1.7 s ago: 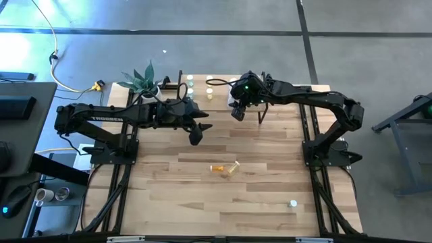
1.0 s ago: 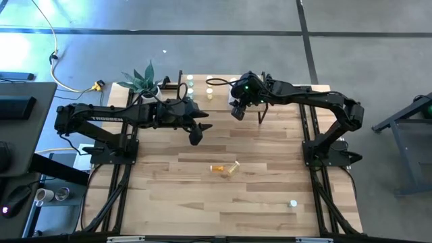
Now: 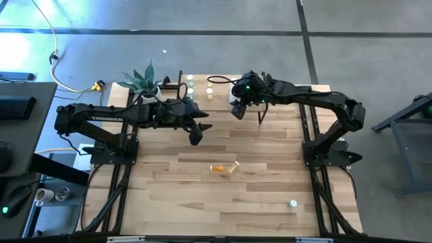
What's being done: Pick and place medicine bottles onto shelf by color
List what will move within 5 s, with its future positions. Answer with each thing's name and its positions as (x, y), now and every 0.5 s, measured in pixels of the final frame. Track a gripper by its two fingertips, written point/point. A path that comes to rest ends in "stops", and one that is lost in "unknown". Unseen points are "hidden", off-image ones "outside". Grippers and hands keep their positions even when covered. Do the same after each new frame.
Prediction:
robot's left gripper: (209, 116)/(212, 126) (203, 119)/(206, 128) (198, 115)/(201, 125) (194, 112)/(198, 122) (192, 116)/(195, 126) (197, 122)/(199, 132) (202, 141)/(202, 151) (212, 154)/(211, 165) (220, 159)/(220, 169) stops
robot's right gripper: (231, 103)/(234, 97) (230, 102)/(235, 96) (236, 126)/(241, 121) (246, 150)/(253, 147) (265, 174)/(272, 171) (278, 182)/(285, 177) (275, 173)/(282, 170) (269, 163)/(276, 160) (268, 162)/(275, 159) stops

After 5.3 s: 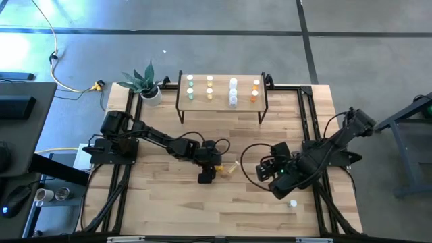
orange medicine bottle with white cap: (217, 169) (217, 169) (217, 169) (214, 169) (210, 164) (210, 156) (209, 146) (211, 141) (213, 142) (216, 143) (219, 144)
robot's left gripper: (217, 162)/(216, 171) (215, 163)/(214, 172) (214, 165)/(214, 170) (212, 166)/(211, 170) (210, 162)/(208, 166) (210, 154)/(209, 158) (209, 142)/(207, 147) (210, 136)/(209, 140) (214, 137)/(214, 140) (219, 139)/(218, 142) (219, 139)/(218, 142)
robot's right gripper: (263, 162)/(270, 159) (262, 164)/(270, 162) (259, 167)/(266, 164) (257, 165)/(265, 164) (247, 162)/(254, 161) (232, 157)/(238, 155) (224, 151)/(228, 148) (224, 147)/(227, 145) (227, 147)/(230, 147) (224, 144)/(228, 145) (220, 144)/(224, 146)

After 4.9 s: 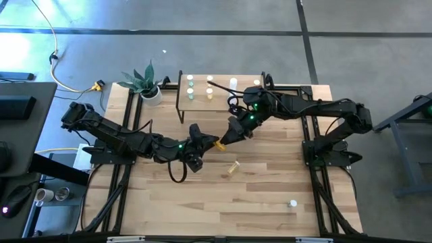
orange medicine bottle with white cap: (219, 144) (219, 144) (218, 144) (218, 143) (218, 143) (219, 130) (220, 116) (221, 108) (224, 105) (229, 117) (224, 117)
robot's left gripper: (219, 139)/(218, 142) (219, 139)/(218, 142) (219, 139)/(218, 142) (219, 138)/(218, 141) (216, 130)/(216, 137) (208, 120)/(210, 127) (202, 111)/(207, 119) (211, 120)/(215, 129) (207, 119)/(210, 126) (208, 119)/(211, 125) (211, 127)/(213, 135)
robot's right gripper: (221, 143)/(224, 144) (220, 147)/(223, 148) (219, 146)/(222, 147) (219, 146)/(221, 146) (219, 146)/(221, 146) (219, 136)/(222, 136) (220, 122)/(222, 122) (222, 113)/(223, 111) (227, 108)/(228, 105) (233, 123)/(233, 119) (223, 127)/(223, 122)

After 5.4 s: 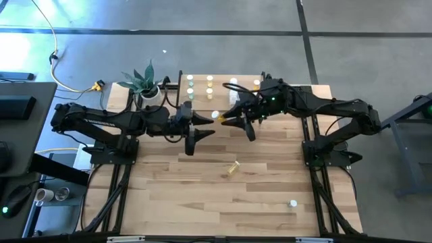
orange medicine bottle with white cap: (219, 117) (218, 117) (216, 117) (213, 116) (213, 115) (213, 116) (214, 119) (219, 123) (224, 128) (230, 133) (231, 134)
robot's left gripper: (214, 122)/(215, 131) (216, 114)/(217, 124) (215, 112)/(216, 121) (215, 110)/(216, 120) (215, 112)/(215, 117) (216, 115)/(216, 120) (216, 117)/(216, 121) (216, 123)/(217, 127) (228, 132)/(229, 136) stops
robot's right gripper: (222, 123)/(221, 119) (221, 123)/(220, 118) (219, 123)/(218, 118) (214, 125)/(213, 120) (214, 124)/(213, 119) (214, 125)/(213, 120) (221, 130)/(221, 122) (229, 118)/(229, 109) (230, 125)/(229, 116) (227, 139)/(226, 130) (230, 138)/(229, 130)

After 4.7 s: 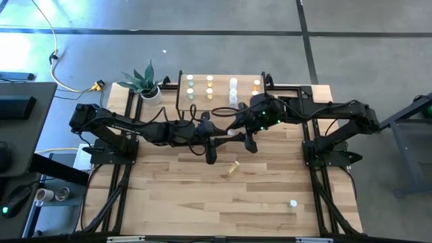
orange medicine bottle with white cap: (231, 134) (231, 134) (230, 134) (235, 129) (239, 124) (252, 113) (267, 101) (264, 106) (258, 107) (255, 105) (254, 105)
robot's left gripper: (231, 134)/(232, 138) (230, 134)/(231, 138) (230, 134)/(231, 138) (230, 133)/(231, 138) (228, 128)/(231, 137) (225, 116)/(228, 126) (214, 106)/(217, 115) (208, 102)/(212, 112) (205, 98)/(210, 108) (197, 84)/(203, 93) (196, 80)/(202, 89)
robot's right gripper: (228, 140)/(227, 131) (230, 138)/(229, 130) (230, 137)/(229, 131) (230, 137)/(229, 132) (238, 129)/(238, 123) (256, 108)/(257, 103) (277, 92)/(280, 88) (262, 107)/(265, 103) (253, 108)/(256, 103) stops

